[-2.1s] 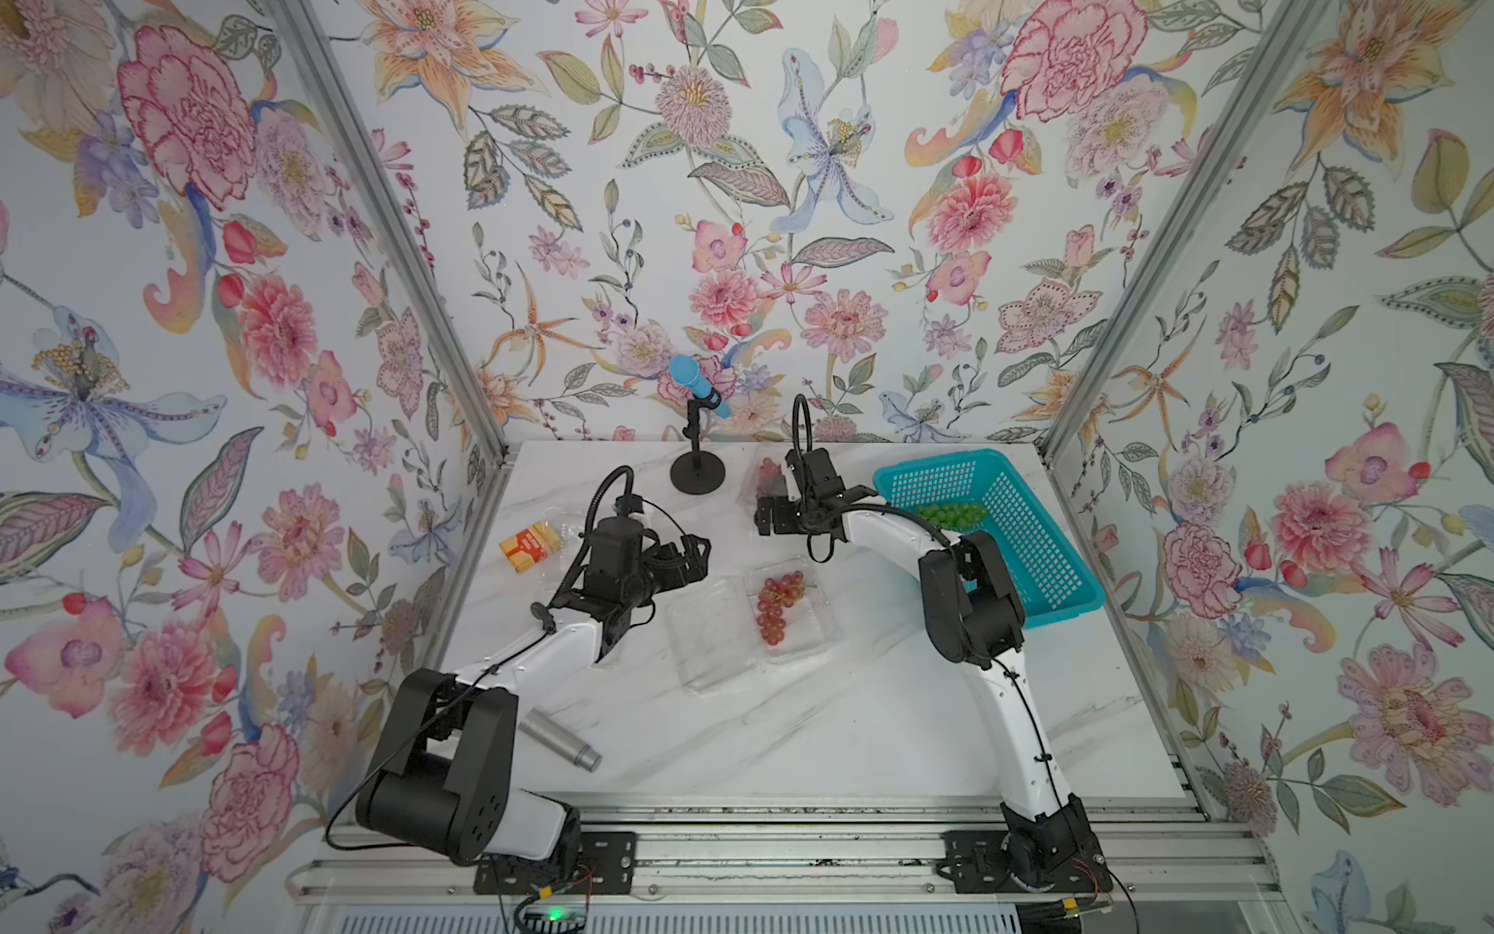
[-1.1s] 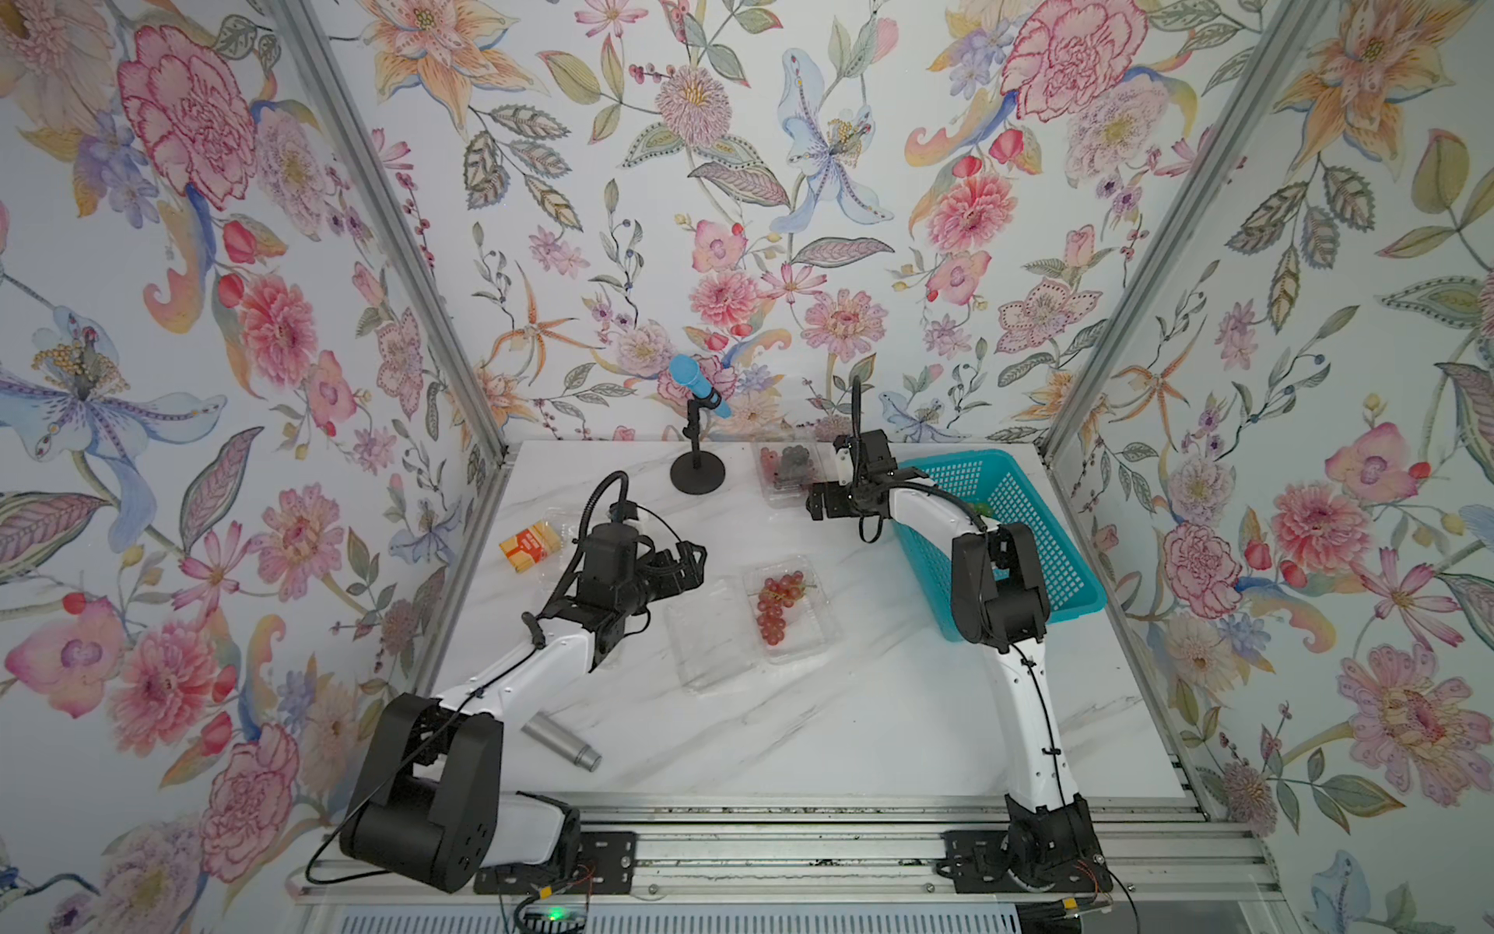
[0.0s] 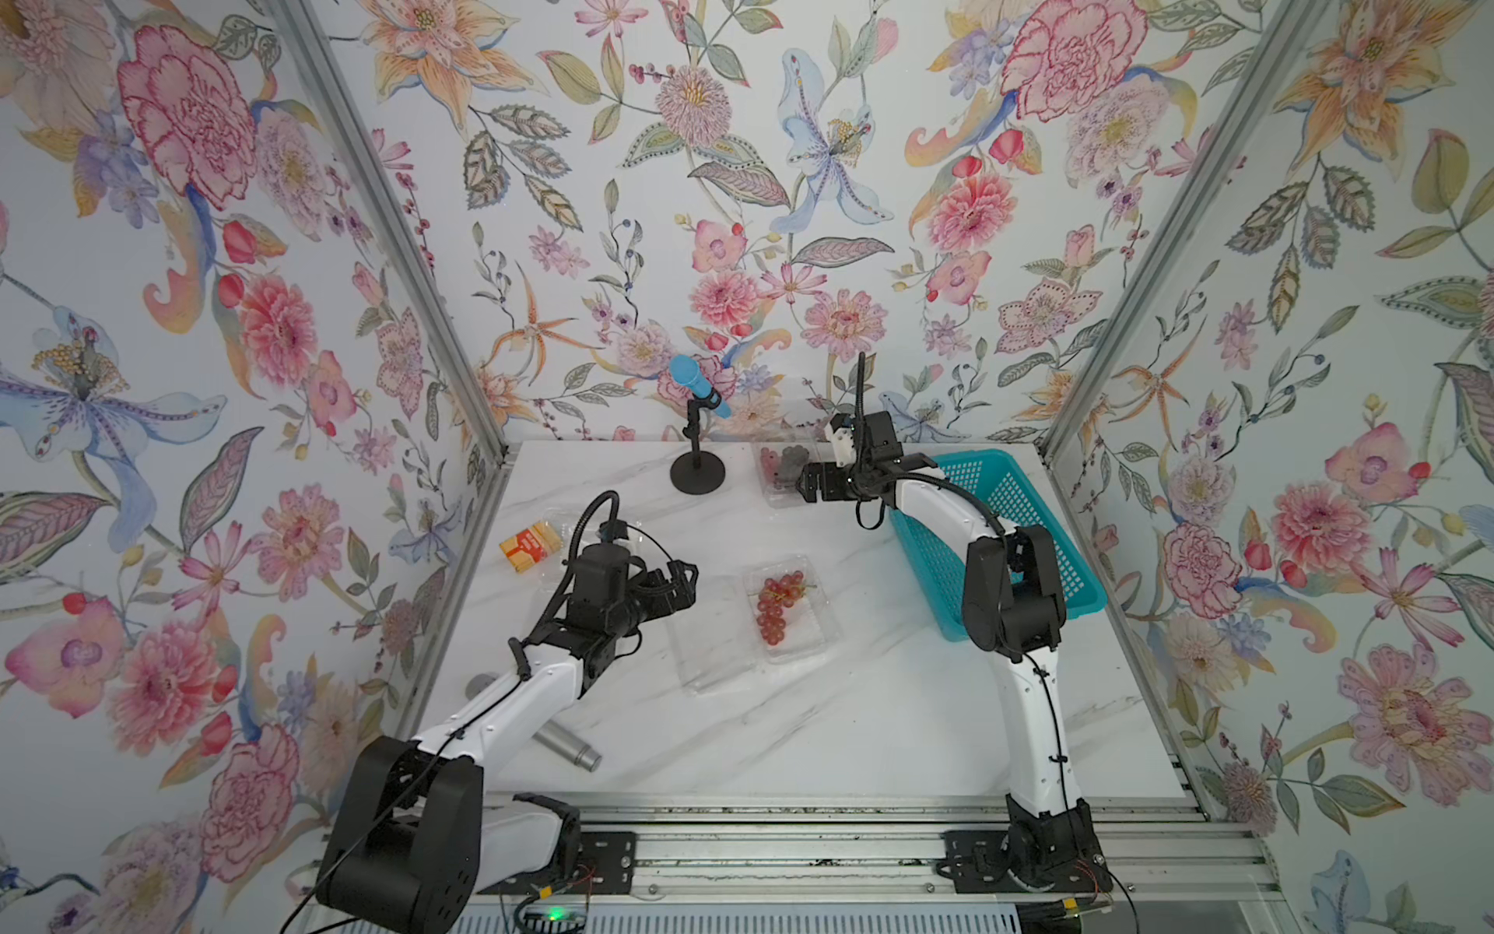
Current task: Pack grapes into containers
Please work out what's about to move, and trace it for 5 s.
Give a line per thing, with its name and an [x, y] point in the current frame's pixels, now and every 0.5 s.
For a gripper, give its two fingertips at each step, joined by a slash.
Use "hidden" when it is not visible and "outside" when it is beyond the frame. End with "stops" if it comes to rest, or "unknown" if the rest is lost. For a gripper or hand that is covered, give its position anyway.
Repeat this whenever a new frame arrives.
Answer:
clear clamshell container with dark grapes: [787, 469] [777, 469] [773, 471] [770, 472] [764, 472] [757, 472] stops
robot's left gripper: [647, 585]/[696, 571] [646, 579]/[695, 566] [647, 580]/[696, 568] [645, 587]/[694, 575] [647, 589]/[695, 578] [647, 589]/[695, 578] [648, 592]/[697, 581] [650, 596]/[698, 585] [651, 618]/[699, 606] [654, 639]/[701, 626] [666, 653]/[712, 642]
robot's right gripper: [796, 485]/[839, 483] [774, 478]/[815, 478] [782, 476]/[822, 480] [778, 463]/[812, 475] [760, 455]/[791, 466] [758, 445]/[785, 459] [760, 450]/[786, 464] [794, 485]/[835, 486] [801, 635]/[847, 619] [809, 629]/[855, 615] [799, 620]/[848, 612]

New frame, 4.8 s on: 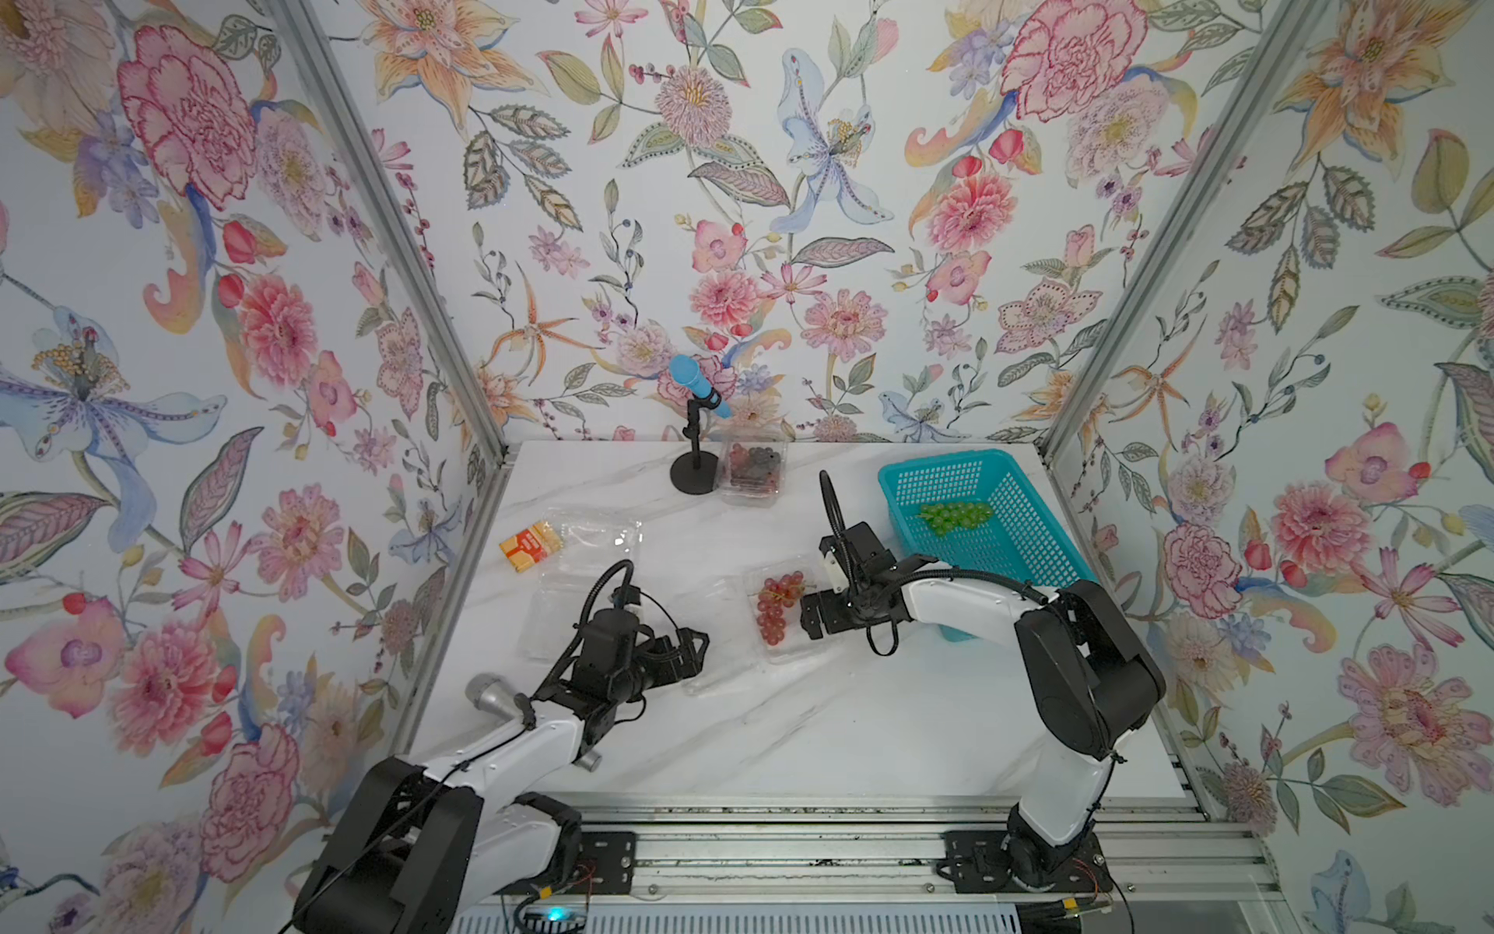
robot's left gripper: [661, 652]/[708, 640] [671, 655]/[717, 644] [672, 650]/[718, 639] [676, 618]/[723, 609] [674, 592]/[723, 585] [686, 568]/[736, 564] [718, 555]/[769, 557] [740, 573]/[790, 576] [752, 570]/[802, 575] [760, 564]/[809, 566] [747, 567]/[796, 568]
robot's right gripper: [803, 624]/[852, 612] [784, 610]/[833, 607] [760, 596]/[807, 600] [762, 598]/[808, 602] [760, 599]/[808, 602] [749, 606]/[796, 607] [748, 608]/[794, 610] [770, 605]/[812, 612] [792, 595]/[832, 606] [788, 605]/[822, 622] [746, 587]/[777, 607]

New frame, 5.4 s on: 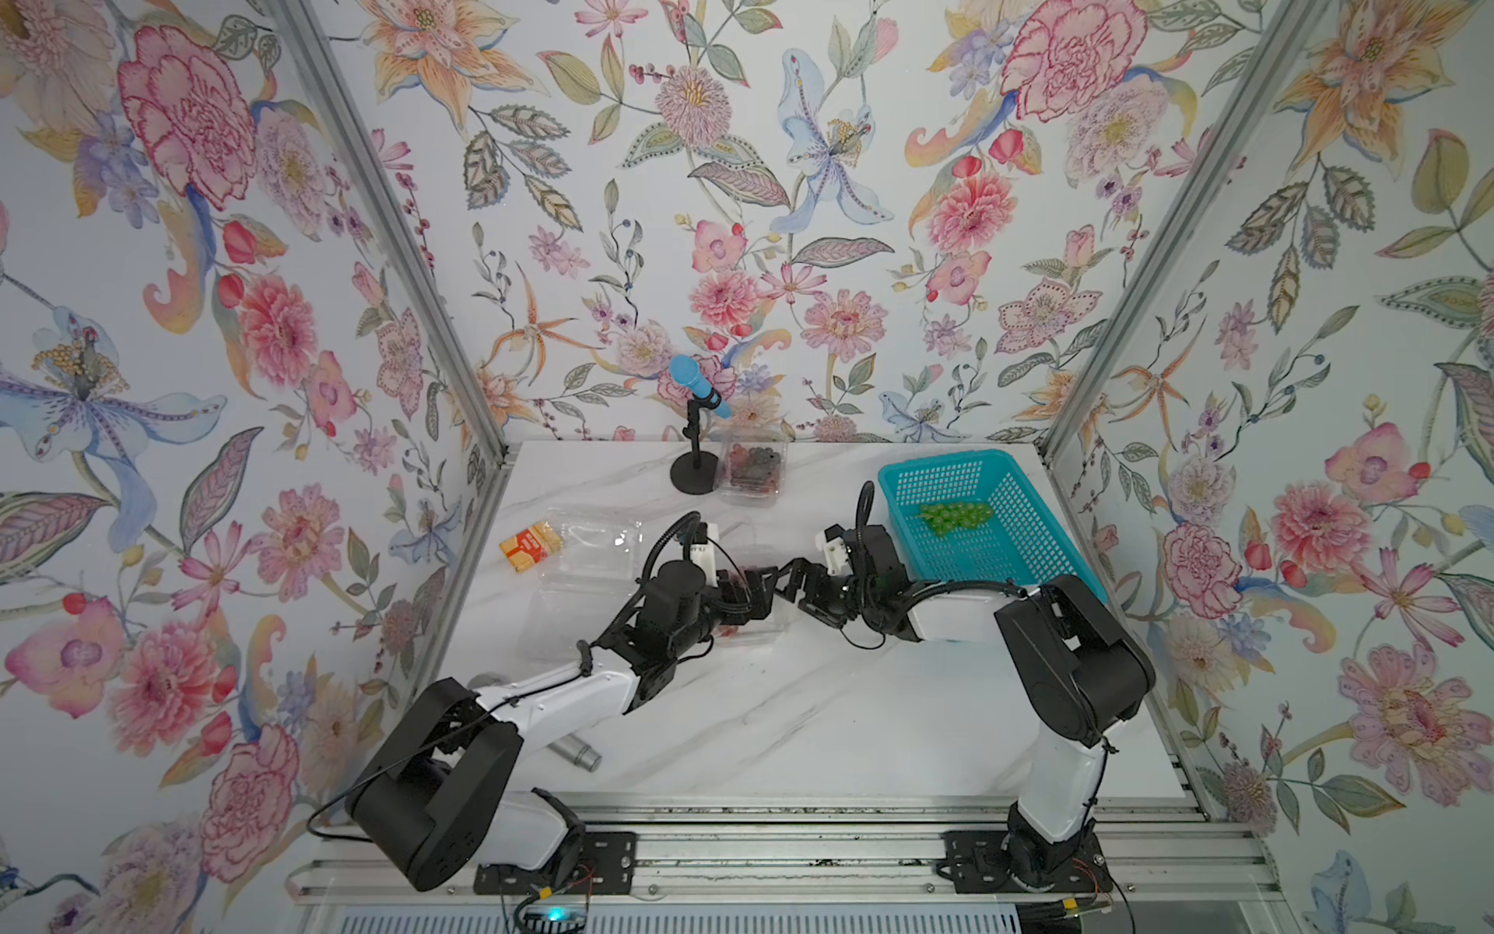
robot's right gripper: [765, 583]/[798, 604] [796, 611]/[830, 631] [791, 623]/[823, 639] [772, 633]/[805, 645] [753, 622]/[779, 634] [747, 602]/[771, 616] [776, 610]/[797, 623] [778, 610]/[790, 619] [772, 611]/[781, 617] [769, 608]/[774, 612] [768, 608]/[770, 610]

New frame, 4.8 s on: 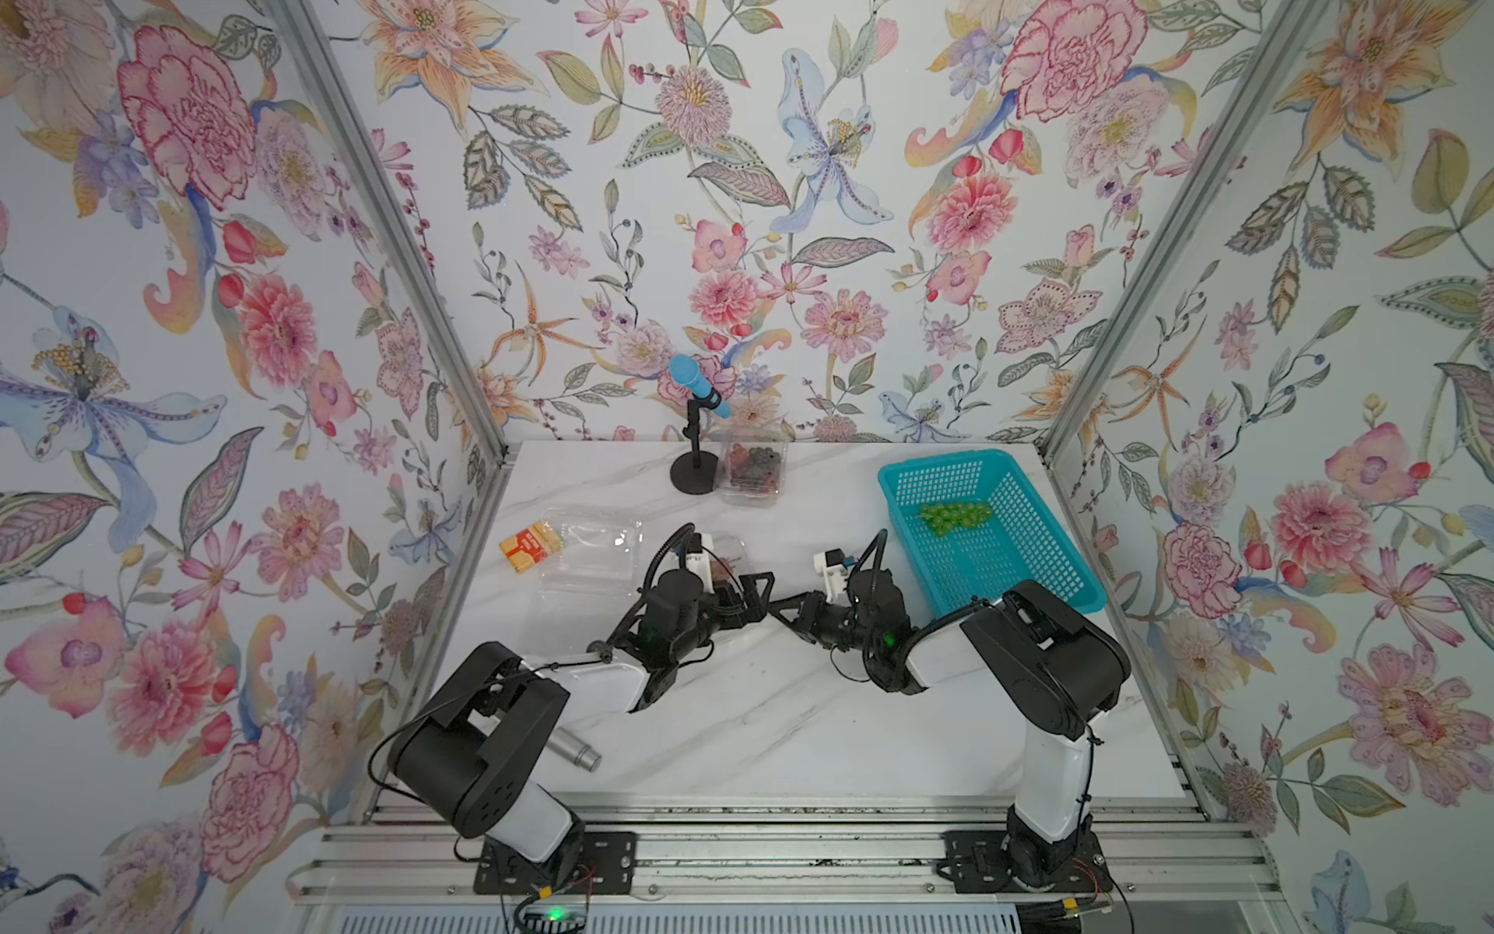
robot's left gripper: [727, 584]/[772, 577] [727, 584]/[771, 577] [727, 584]/[771, 578] [716, 580]/[761, 573] [670, 549]/[720, 541] [664, 572]/[711, 559] [684, 554]/[730, 541] [720, 535]/[765, 528] [679, 570]/[728, 562] [676, 601]/[723, 590] [684, 587]/[731, 577]
robot's right gripper: [768, 608]/[771, 610] [768, 607]/[770, 609] [761, 613]/[762, 615] [762, 614]/[765, 617] [762, 609]/[793, 621] [775, 609]/[809, 622] [781, 604]/[814, 616] [801, 590]/[834, 605] [789, 542]/[823, 552] [774, 549]/[804, 560] [751, 560]/[775, 571]

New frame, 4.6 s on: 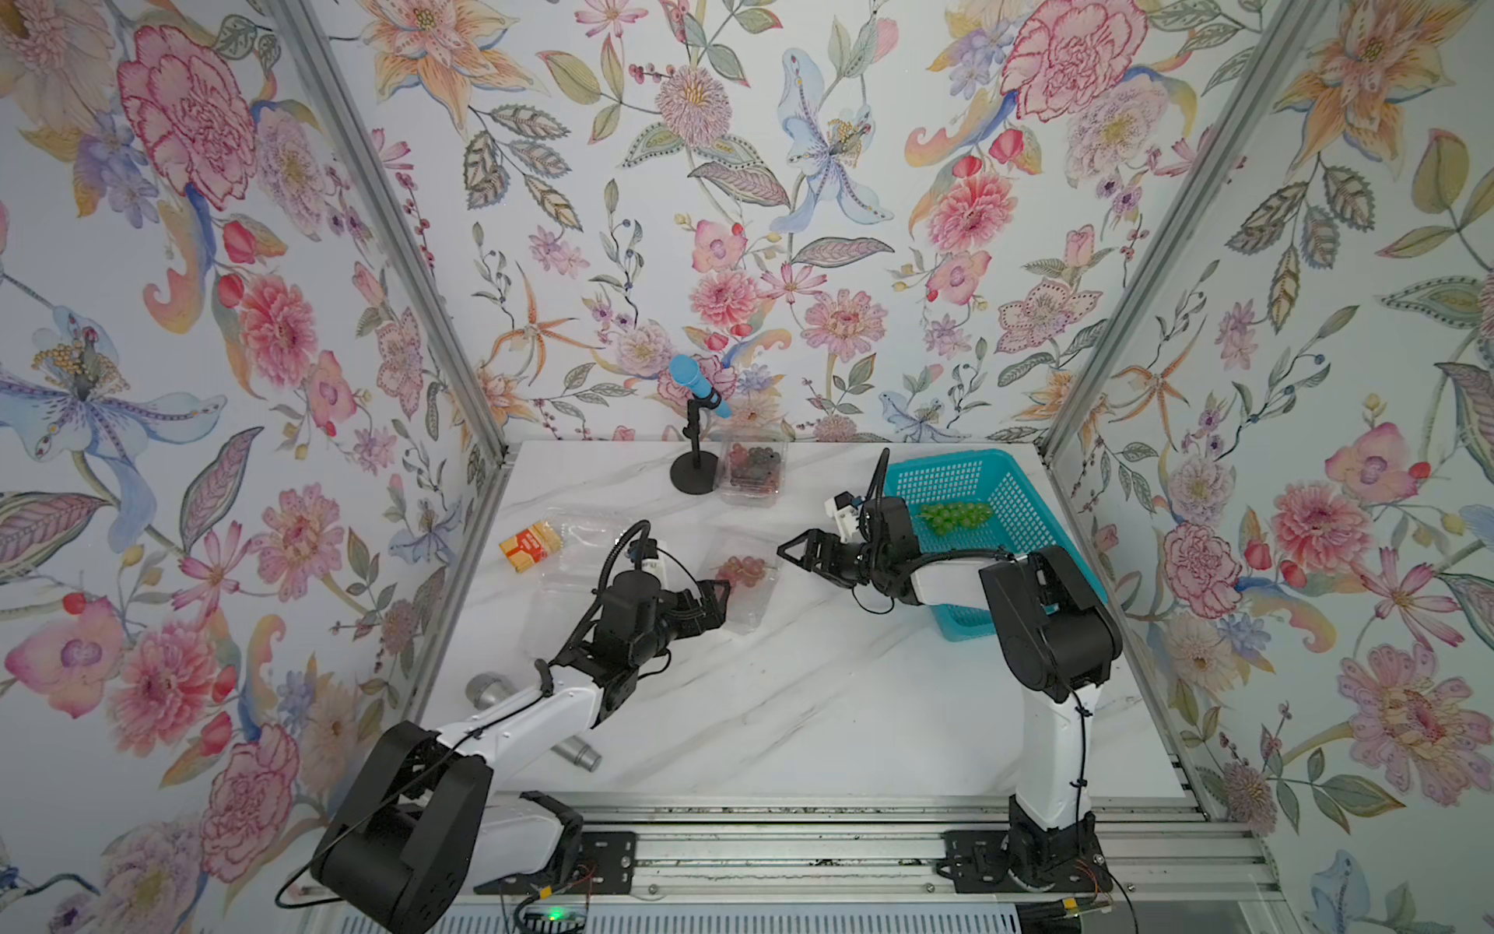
robot's left gripper: [682, 596]/[729, 586] [682, 587]/[730, 577] [691, 566]/[740, 556] [711, 572]/[758, 564] [710, 579]/[757, 572] [710, 581]/[756, 573] [708, 581]/[755, 574] [704, 581]/[750, 573] [701, 581]/[748, 573] [690, 577]/[739, 571] [650, 559]/[704, 554]
robot's right gripper: [778, 551]/[806, 565] [740, 564]/[762, 575] [776, 546]/[795, 562] [765, 532]/[779, 545] [753, 538]/[760, 544] [752, 539]/[757, 544] [748, 541]/[751, 543] [750, 544]/[751, 545] [754, 549]/[755, 550] [760, 558]/[769, 565] [771, 566]/[802, 578]

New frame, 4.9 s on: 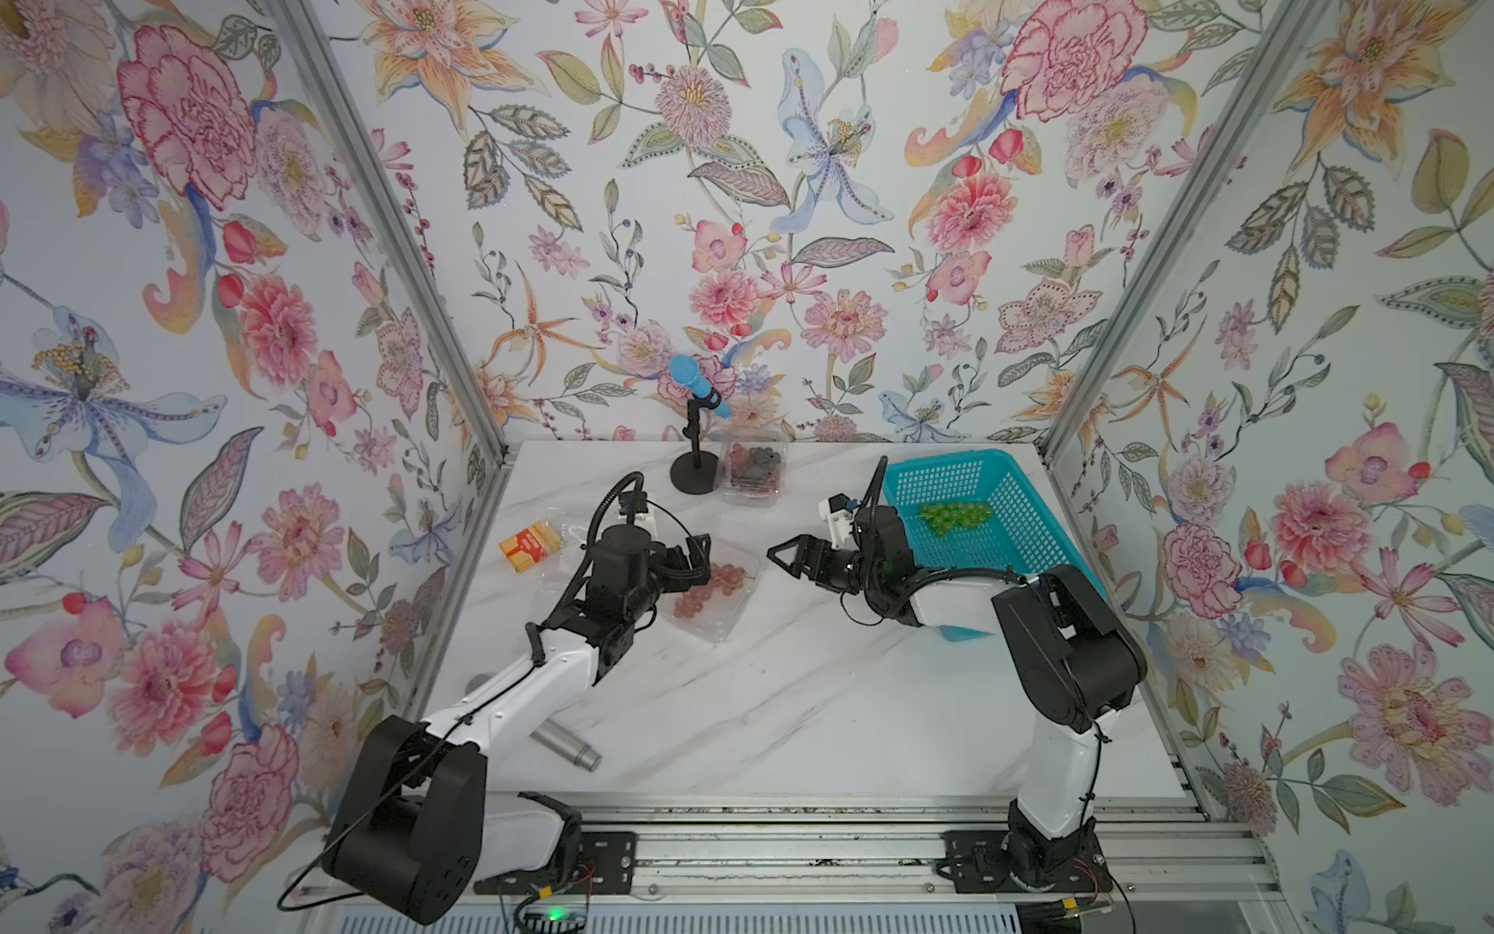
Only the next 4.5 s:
clear clamshell container with red grapes: [712, 595] [728, 589] [744, 583] [779, 577] [789, 574] [791, 559] [808, 523] [814, 504] [817, 489] [819, 474]
robot's left gripper: [654, 545]/[709, 540] [656, 587]/[708, 582] [701, 593]/[749, 589] [757, 564]/[801, 559] [725, 529]/[770, 522] [693, 546]/[739, 539] [674, 561]/[720, 553] [670, 573]/[716, 565] [666, 584]/[713, 576] [665, 588]/[712, 579]
robot's right gripper: [769, 554]/[796, 565] [763, 610]/[796, 620] [760, 610]/[791, 621] [808, 590]/[841, 606] [783, 625]/[826, 623] [767, 608]/[815, 608] [797, 556]/[842, 561] [803, 529]/[848, 528] [799, 511]/[841, 499] [817, 508]/[858, 499]

